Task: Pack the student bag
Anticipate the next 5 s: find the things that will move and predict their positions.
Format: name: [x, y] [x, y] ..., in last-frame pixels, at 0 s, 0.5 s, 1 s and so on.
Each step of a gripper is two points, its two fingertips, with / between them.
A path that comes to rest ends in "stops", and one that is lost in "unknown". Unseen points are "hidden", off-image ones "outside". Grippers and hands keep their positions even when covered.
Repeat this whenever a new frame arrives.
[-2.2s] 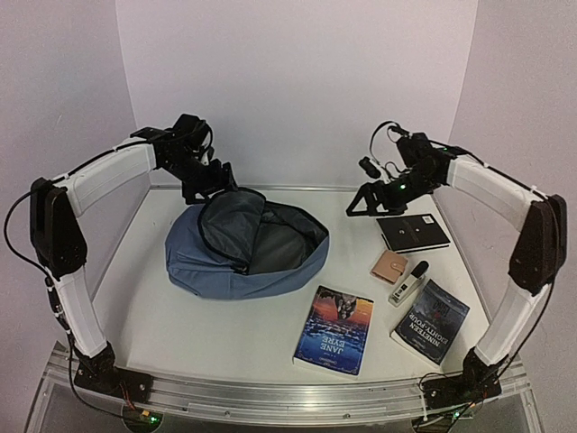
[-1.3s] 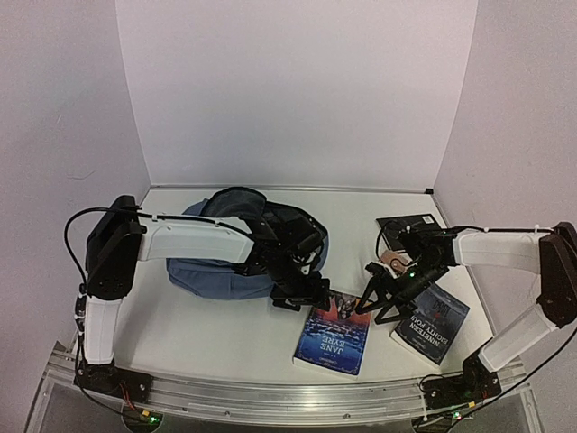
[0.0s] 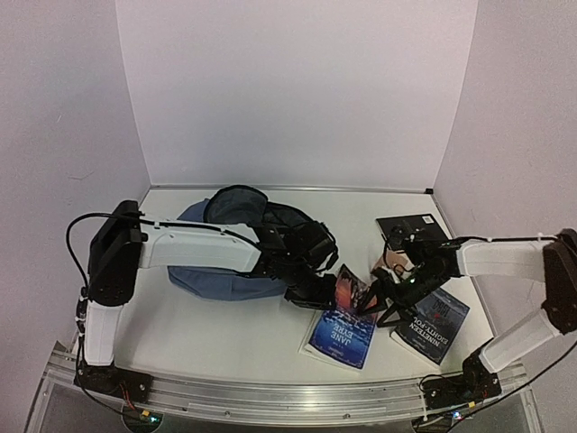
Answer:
Jane Eyre paperback book: [344, 320] [335, 279] [335, 253] [326, 233] [304, 220] [283, 208] [278, 214] [286, 232] [281, 238] [273, 237] [278, 240]
robot's left gripper: [328, 309]/[334, 309] [320, 265]/[326, 265] [314, 229]/[320, 227] [301, 214]/[307, 212] [245, 190]/[277, 171] [194, 214]/[228, 197] [213, 216]/[222, 213] [224, 196]/[224, 196] [234, 183]/[234, 183] [231, 182]/[231, 182] [218, 194]/[218, 194]
robot's right gripper: [357, 313]/[372, 328] [375, 263]/[385, 278] [361, 240]/[364, 258] [341, 223]/[341, 233] [325, 204]/[325, 209] [293, 190]/[293, 195] [286, 203]/[287, 209] [297, 232]/[300, 237] [283, 230]/[286, 234] [272, 236]/[289, 251] [292, 222]/[311, 224]

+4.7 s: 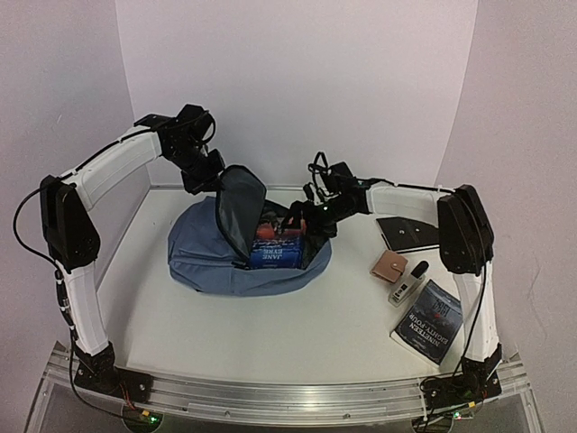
robot's left gripper: [222, 188]/[222, 188] [218, 191]/[219, 191] [219, 190]/[219, 190] [221, 190]/[221, 190] [222, 183]/[222, 183] [220, 177]/[220, 177] [219, 182]/[219, 182] [185, 212]/[197, 204] [188, 194]/[215, 177] [222, 206]/[249, 195] [244, 189]/[272, 178]
robot's right gripper: [279, 229]/[302, 238] [296, 220]/[310, 219] [305, 243]/[317, 243] [308, 223]/[308, 223] [317, 234]/[317, 234] [315, 222]/[315, 222] [313, 223]/[326, 218] [349, 194]/[369, 200] [438, 238]/[454, 243] [432, 230]/[449, 238] [425, 230]/[440, 238]

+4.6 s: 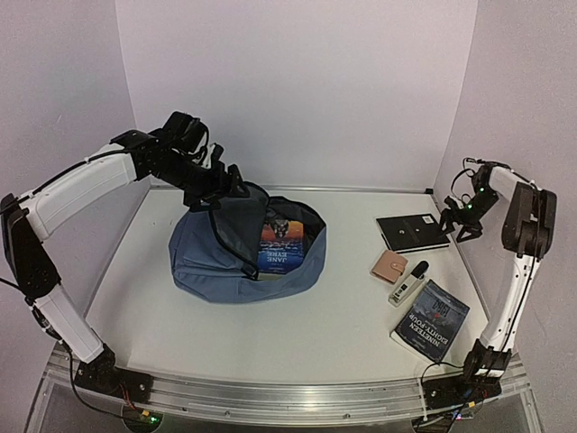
black hardcover notebook: [413, 233] [404, 229] [394, 226] [390, 225] [390, 225] [373, 226] [345, 226] [342, 226] stops
robot's left gripper: [222, 205]/[249, 194] [252, 187]/[280, 177] [290, 207]/[314, 200] [285, 208]/[309, 202] [282, 209]/[307, 203] [281, 210]/[306, 204] [255, 224]/[280, 217] [184, 207]/[207, 192] [172, 242]/[193, 233] [178, 241]/[189, 236] [165, 239]/[184, 231]
robot's right gripper: [431, 230]/[448, 238] [424, 229]/[438, 237] [400, 247]/[408, 252] [401, 231]/[414, 243] [400, 209]/[417, 214] [381, 225]/[391, 227] [347, 237]/[358, 235] stops

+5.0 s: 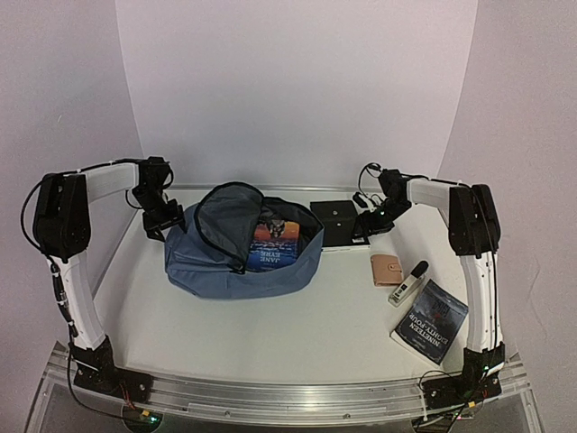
blue backpack: [243, 244] [243, 244] [243, 244] [202, 246] [179, 248] stops
Jane Eyre paperback book: [273, 246] [273, 246] [272, 246] [231, 245] [209, 246] stops
black hardcover notebook: [340, 226] [340, 226] [340, 226] [337, 227] [319, 240] [307, 252] [306, 254] [306, 254] [302, 250] [297, 244] [294, 242]
robot's left gripper: [165, 239]/[184, 230] [164, 233]/[181, 222] [177, 235]/[177, 235] [125, 239]/[125, 239] [105, 187]/[123, 178] [211, 182]/[229, 173] [272, 240]/[291, 234] [275, 262]/[293, 254] [279, 262]/[291, 256] [276, 260]/[289, 252] [272, 259]/[286, 251]
robot's right gripper: [346, 238]/[357, 236] [346, 238]/[357, 237] [346, 238]/[357, 237] [346, 239]/[357, 237] [331, 252]/[342, 248] [321, 281]/[331, 279] [329, 253]/[342, 259] [320, 253]/[332, 262] [316, 254]/[325, 266] [315, 231]/[320, 244] [312, 223]/[314, 238]

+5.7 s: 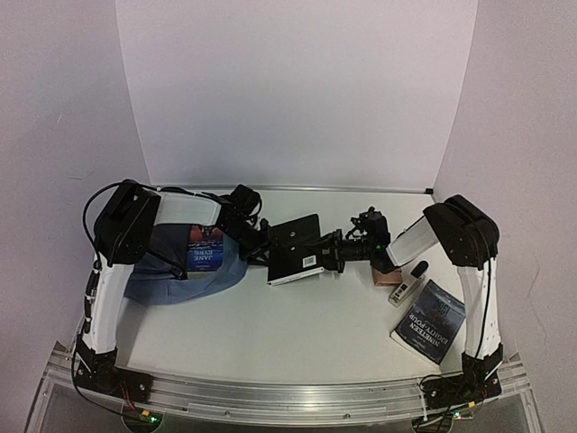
blue backpack: [178, 248] [178, 248] [178, 248] [178, 248] [178, 249] [181, 250] [200, 248] [219, 247] [235, 245] stops
Jane Eyre paperback book: [207, 246] [207, 246] [207, 246] [207, 246] [207, 246] [207, 246] hidden hidden hidden [269, 247] hidden
black hardcover notebook: [295, 250] [292, 252] [292, 241] [294, 227] [293, 221] [291, 222] [283, 227] [275, 233] [263, 235] [243, 234] [254, 234]
robot's left gripper: [274, 264]/[287, 256] [269, 264]/[282, 257] [247, 222]/[273, 212] [189, 225]/[210, 221] [168, 238]/[190, 237] [172, 247]/[173, 247] [221, 236]/[221, 236] [228, 222]/[228, 222] [235, 218]/[235, 218] [239, 213]/[239, 213] [240, 213]/[240, 213]
robot's right gripper: [302, 253]/[304, 265] [298, 263]/[300, 268] [299, 254]/[301, 257] [299, 232]/[301, 235] [299, 233]/[301, 237] [300, 232]/[301, 235] [300, 232]/[301, 235] [287, 233]/[289, 237] [266, 249]/[267, 253] [239, 251]/[240, 255] [244, 245]/[259, 263]

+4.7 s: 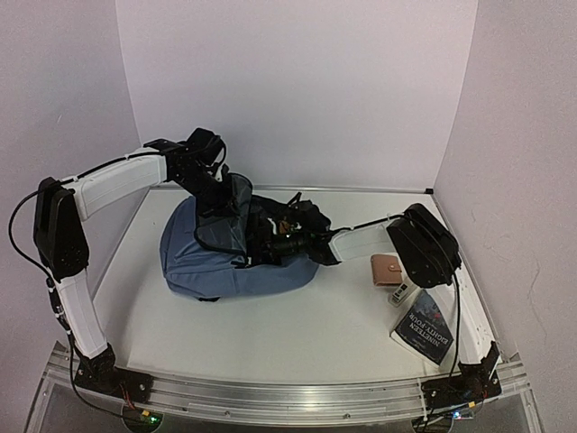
black hardcover notebook: [238, 235] [262, 234] [260, 236] [257, 238] [254, 240] [252, 236] [252, 230] [255, 220] hidden hidden hidden
robot's left gripper: [240, 213]/[240, 213] [240, 213]/[240, 213] [241, 213]/[241, 213] [241, 213]/[241, 213] [241, 213]/[241, 213] [242, 214]/[242, 214] [242, 214]/[242, 214] [240, 218]/[240, 218] [231, 217]/[246, 212] [271, 211]/[291, 211] [282, 246]/[304, 248]
robot's right gripper: [235, 255]/[241, 268] [252, 238]/[265, 252] [248, 245]/[249, 248] [234, 252]/[250, 269] [249, 256]/[264, 267] [256, 248]/[280, 261] [239, 250]/[250, 259] [246, 238]/[258, 252] [299, 193]/[310, 202] [372, 217]/[386, 227] [444, 270]/[459, 268]

